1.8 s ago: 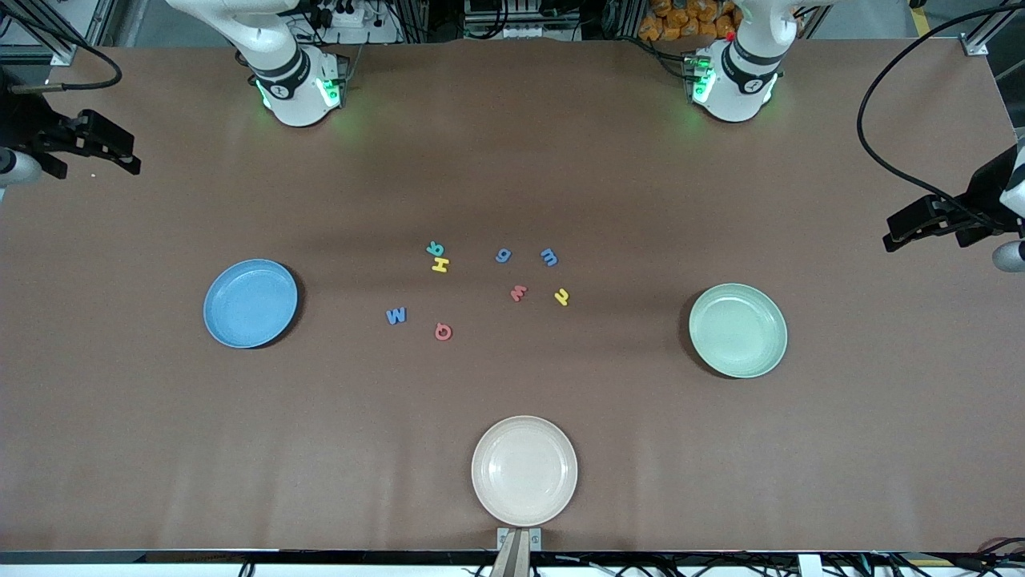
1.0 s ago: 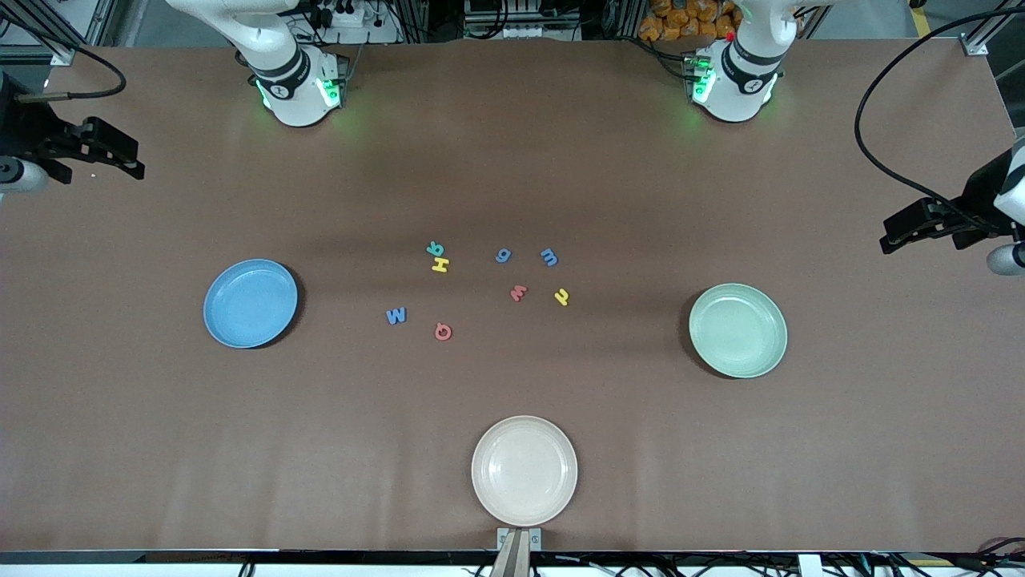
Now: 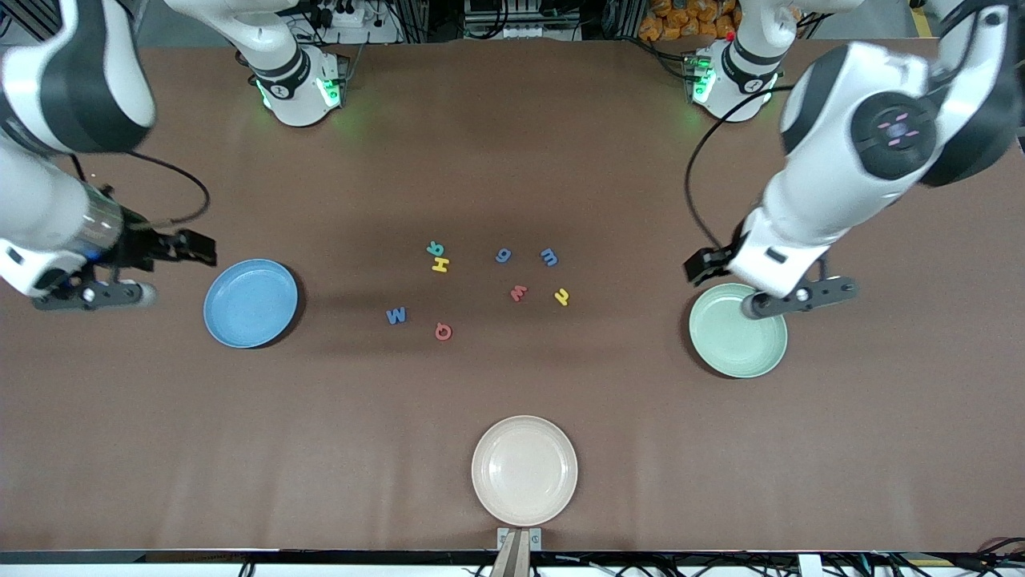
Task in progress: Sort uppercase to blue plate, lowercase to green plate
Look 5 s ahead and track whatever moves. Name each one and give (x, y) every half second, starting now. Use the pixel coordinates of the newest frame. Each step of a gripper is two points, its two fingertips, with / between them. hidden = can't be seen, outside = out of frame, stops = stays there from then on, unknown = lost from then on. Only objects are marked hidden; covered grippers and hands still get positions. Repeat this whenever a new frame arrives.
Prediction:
yellow lowercase letter u: (562, 297) (562, 297) hidden hidden hidden hidden hidden hidden (746, 327) stops
robot's left gripper: (700, 281)/(757, 270) (611, 317)/(654, 292) (559, 331)/(593, 304) (548, 335)/(578, 308) (545, 321)/(574, 294) (547, 313)/(566, 293) (568, 320)/(575, 312) (694, 330)/(704, 321) (751, 330)/(760, 322) (727, 340)/(756, 316) (660, 316)/(697, 288)
robot's right gripper: (154, 263)/(211, 258) (258, 286)/(311, 290) (318, 315)/(366, 325) (360, 324)/(403, 338) (402, 321)/(441, 340) (414, 317)/(450, 336) (422, 313)/(459, 330) (418, 320)/(456, 335) (416, 322)/(454, 334) (425, 322)/(464, 334) (430, 317)/(471, 324)

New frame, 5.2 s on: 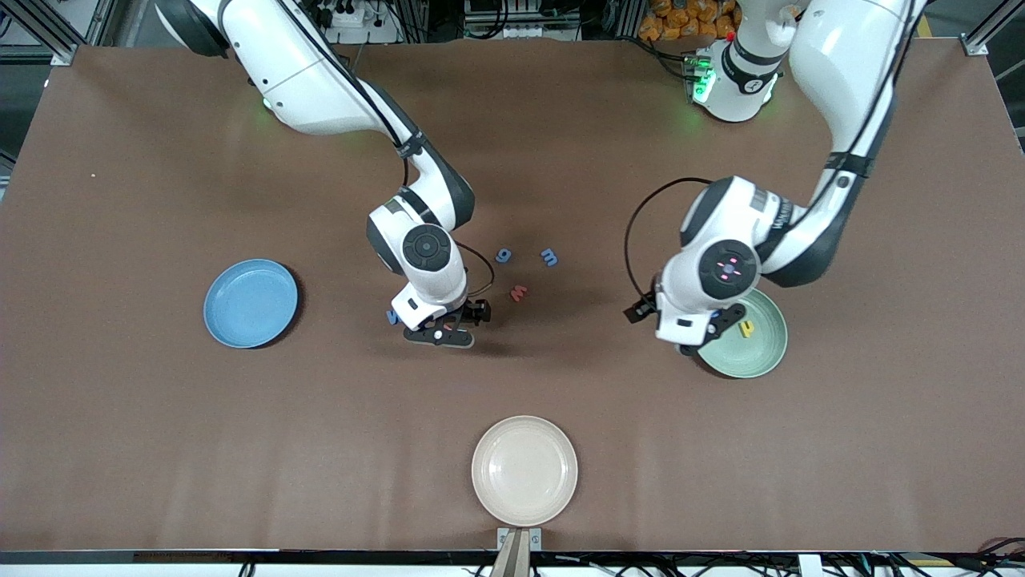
blue lowercase letter m: (549, 256) (549, 256) (549, 256) hidden hidden hidden hidden hidden (717, 332) stops
robot's left gripper: (636, 310)/(673, 283) (569, 299)/(602, 273) (550, 290)/(583, 266) (534, 278)/(564, 257) (534, 271)/(558, 255) (538, 267)/(547, 261) (567, 297)/(576, 290) (660, 343)/(671, 336) (710, 339)/(720, 333) (710, 339)/(734, 324) (606, 320)/(646, 302)
robot's right gripper: (433, 316)/(474, 320) (416, 318)/(456, 319) (413, 322)/(453, 323) (409, 328)/(450, 329) (415, 325)/(456, 326) (422, 326)/(463, 325) (425, 329)/(462, 329) (438, 333)/(454, 333) (430, 340)/(446, 340) (323, 346)/(340, 343) (258, 325)/(274, 322)

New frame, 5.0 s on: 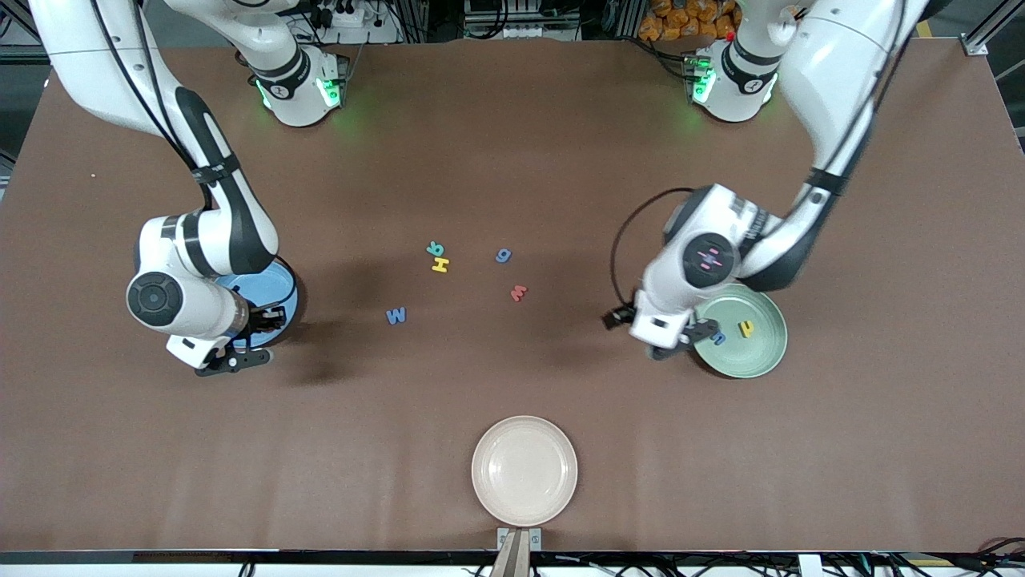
robot's left gripper: (616, 324)/(655, 305) (547, 299)/(587, 284) (531, 310)/(563, 285) (520, 306)/(551, 281) (515, 312)/(545, 288) (510, 314)/(539, 291) (510, 312)/(536, 291) (511, 312)/(534, 291) (509, 310)/(529, 288) stops
robot's right gripper: (260, 326)/(277, 323) (242, 321)/(274, 315) (286, 334)/(330, 326) (357, 321)/(400, 313) (367, 326)/(408, 320) (374, 321)/(414, 316) (377, 319)/(416, 313) (389, 320)/(406, 317) (378, 324)/(395, 322) (304, 326)/(322, 321) (246, 315)/(263, 309)

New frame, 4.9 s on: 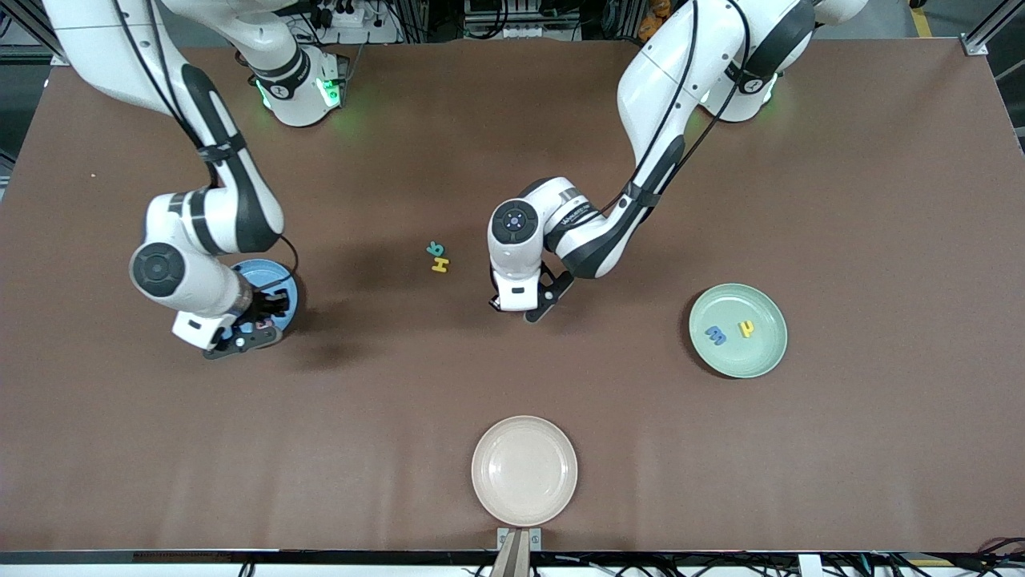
robot's left gripper: (511, 305)/(524, 291) (519, 313)/(531, 301) (627, 366)/(643, 355) (737, 361)/(754, 355) (744, 329)/(762, 323) (714, 328)/(751, 316) (603, 301)/(645, 286) (563, 284)/(605, 272) (556, 279)/(599, 271) stops
robot's right gripper: (265, 317)/(282, 311) (224, 315)/(257, 303) (259, 314)/(302, 301) (339, 295)/(381, 291) (397, 269)/(436, 276) (423, 264)/(460, 273) (430, 264)/(467, 270) (426, 265)/(463, 271) (425, 264)/(462, 270) (425, 261)/(462, 267) (434, 265)/(453, 268)

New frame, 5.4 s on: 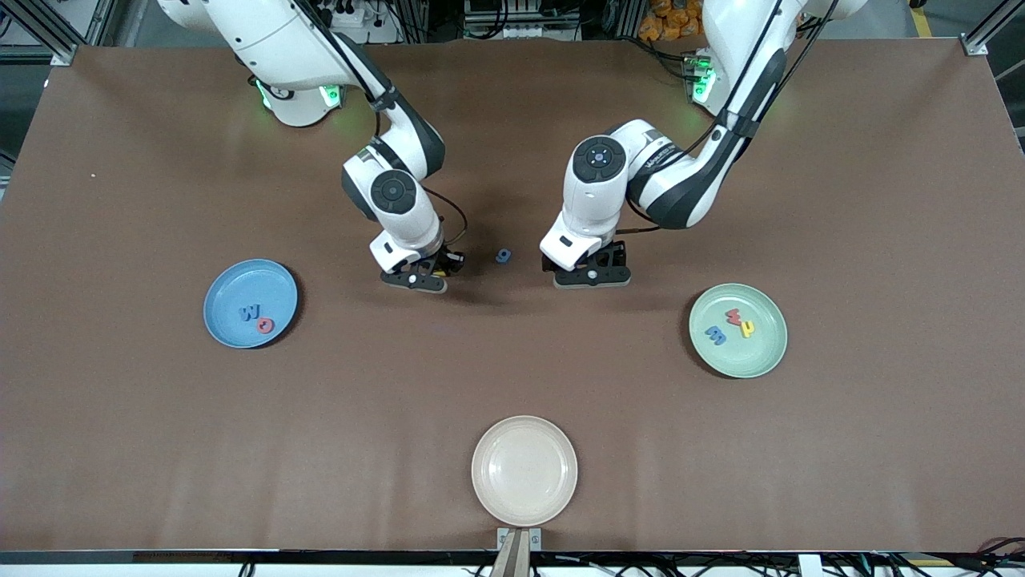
yellow uppercase letter H: (437, 269) hidden hidden hidden (279, 311) (279, 311) (279, 311) (279, 311) hidden (279, 311) (279, 311)
robot's left gripper: (558, 277)/(602, 274) (533, 268)/(576, 267) (502, 258)/(543, 267) (493, 249)/(532, 261) (492, 249)/(529, 262) (487, 248)/(523, 261) (492, 251)/(519, 261) (502, 256)/(513, 260) (563, 279)/(575, 281) (691, 293)/(705, 291) (758, 299)/(772, 296)
robot's right gripper: (431, 269)/(445, 271) (314, 288)/(330, 287) (248, 299)/(264, 296) (241, 300)/(272, 294) (257, 297)/(300, 289) (259, 297)/(303, 289) (260, 296)/(303, 289) (261, 295)/(304, 289) (303, 285)/(346, 284) (377, 276)/(418, 271) (416, 263)/(453, 246)

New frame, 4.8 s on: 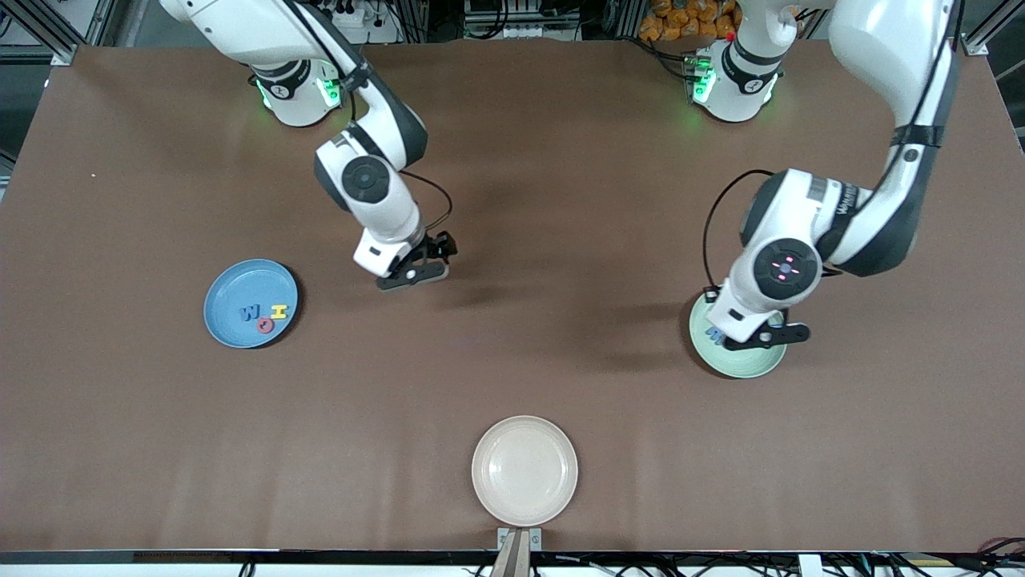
robot's left gripper: (733, 296)/(748, 293) (765, 304)/(778, 300) (754, 322)/(795, 312) (764, 309)/(823, 298) (816, 280)/(886, 267) (864, 260)/(935, 253) (869, 245)/(941, 238) (865, 239)/(937, 233) (875, 227)/(948, 220) (869, 223)/(943, 223) (855, 224)/(924, 226)
robot's right gripper: (404, 270)/(444, 259) (417, 254)/(449, 231) (417, 259)/(441, 229) (422, 267)/(443, 235) (424, 266)/(444, 234) (419, 269)/(439, 238) (420, 270)/(439, 241) (426, 268)/(433, 256) (404, 282)/(411, 272) (281, 325)/(292, 317) (195, 332)/(217, 320)

